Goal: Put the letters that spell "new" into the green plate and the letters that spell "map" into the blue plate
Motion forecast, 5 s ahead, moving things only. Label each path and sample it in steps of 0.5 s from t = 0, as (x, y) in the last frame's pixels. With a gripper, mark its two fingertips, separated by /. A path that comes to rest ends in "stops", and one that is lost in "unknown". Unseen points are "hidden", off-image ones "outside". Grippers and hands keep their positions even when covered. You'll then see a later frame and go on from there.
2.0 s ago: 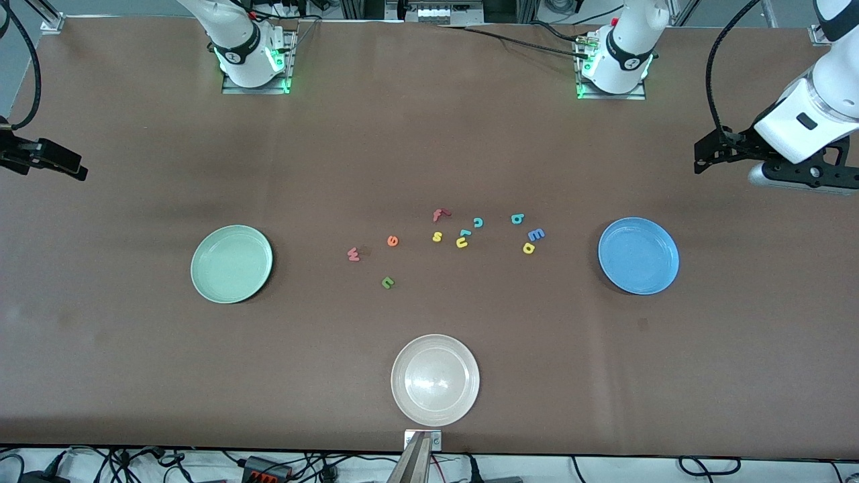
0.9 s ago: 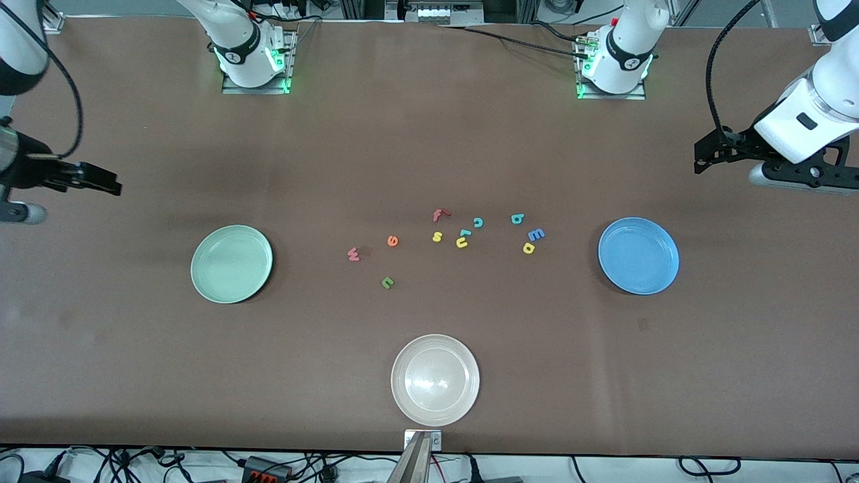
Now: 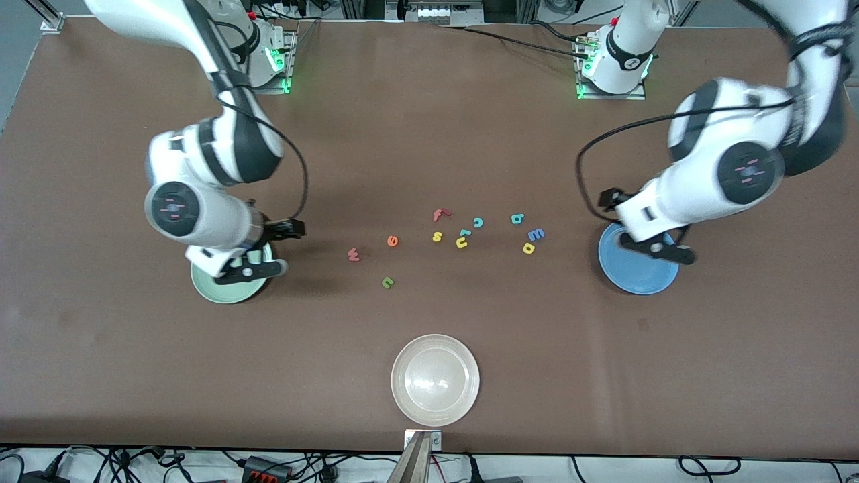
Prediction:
red letter w: (353, 254) (353, 254) hidden hidden hidden hidden hidden hidden hidden hidden (242, 264)
yellow letter a: (529, 248) hidden hidden hidden hidden hidden hidden hidden hidden hidden (624, 259)
robot's left gripper: (608, 207)/(651, 219) (541, 242)/(576, 256) (517, 247)/(549, 262) (520, 241)/(550, 255) (520, 241)/(530, 246) (526, 244)/(535, 248) (603, 250)/(614, 253) (632, 249)/(642, 252) (619, 252)/(630, 255) (590, 237)/(624, 251) (523, 224)/(555, 242)
robot's right gripper: (258, 241)/(298, 234) (314, 253)/(350, 246) (339, 263)/(370, 257) (338, 259)/(363, 254) (340, 256)/(361, 252) (341, 258)/(361, 254) (347, 258)/(359, 256) (305, 267)/(315, 266) (236, 260)/(246, 260) (235, 264)/(246, 264) (226, 276)/(262, 273)

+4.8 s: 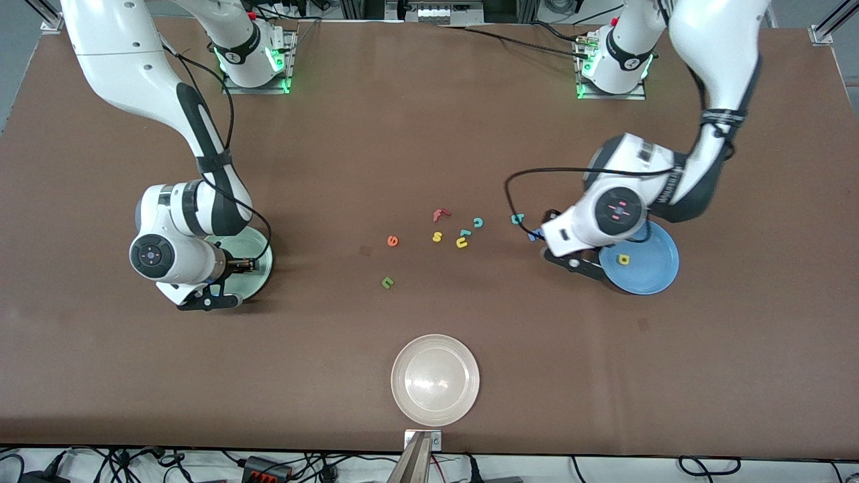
robot's left gripper: (553, 225)/(589, 239) (516, 222)/(540, 247) (530, 217)/(543, 236) (530, 221)/(541, 237) (528, 224)/(539, 240) (531, 230)/(536, 238) (563, 228)/(569, 236) (636, 238)/(645, 245) (632, 234)/(643, 241) (610, 231)/(642, 250) (539, 209)/(576, 220)
robot's right gripper: (229, 269)/(254, 268) (270, 280)/(306, 273) (323, 284)/(355, 273) (364, 285)/(386, 271) (371, 286)/(389, 273) (376, 291)/(393, 278) (381, 290)/(396, 278) (384, 289)/(394, 282) (328, 286)/(337, 281) (239, 275)/(249, 272) (216, 259)/(226, 257)

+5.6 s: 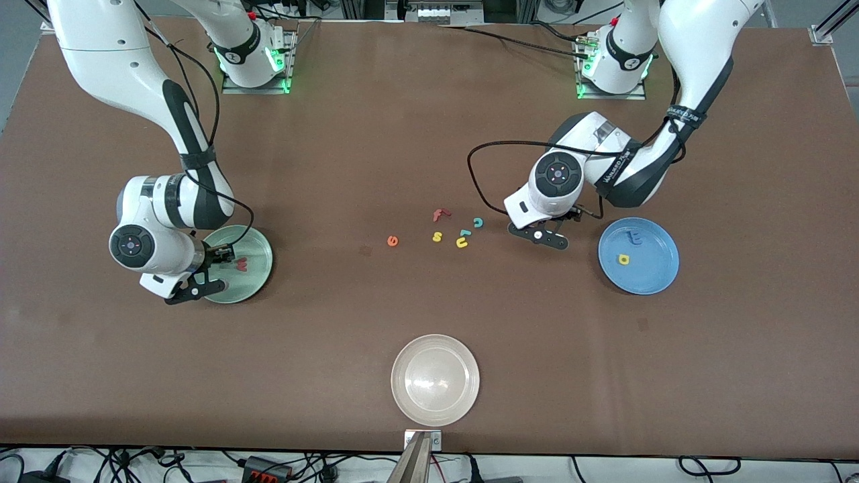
robot's left gripper: (528, 205)/(564, 215) (525, 208)/(560, 220) (525, 197)/(553, 218) (510, 197)/(532, 221) (507, 206)/(524, 227) (512, 212)/(523, 225) (514, 215)/(520, 223) (538, 218)/(546, 226) (611, 235)/(621, 242) (632, 243)/(652, 253) (631, 243)/(671, 261)
robot's right gripper: (212, 263)/(229, 258) (257, 264)/(294, 256) (325, 251)/(359, 252) (363, 243)/(388, 250) (377, 243)/(400, 249) (384, 237)/(404, 243) (383, 235)/(403, 240) (384, 236)/(401, 241) (380, 243)/(390, 246) (289, 260)/(300, 261) (245, 245)/(255, 246)

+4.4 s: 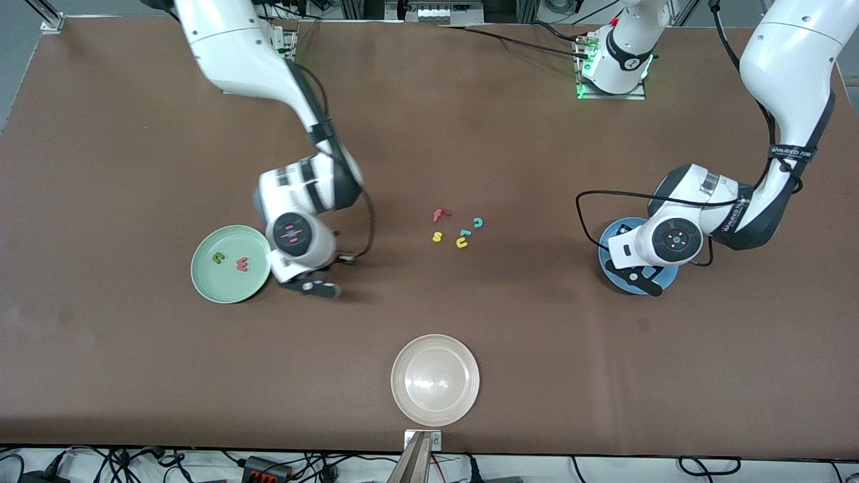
robot's left gripper: (634, 242)/(648, 249) (625, 245)/(662, 263) (665, 235)/(714, 250) (666, 217)/(716, 220) (679, 210)/(730, 211) (679, 187)/(730, 190) (672, 184)/(724, 188) (676, 187)/(727, 190) (671, 186)/(720, 189) stops
robot's right gripper: (322, 257)/(332, 259) (249, 248)/(259, 249) (245, 249)/(255, 249) (232, 250)/(264, 250) (171, 231)/(215, 233) (93, 217)/(140, 223) (6, 190)/(62, 196) (9, 183)/(64, 189) (7, 176)/(63, 181) (18, 174)/(73, 178) (30, 159)/(83, 163)

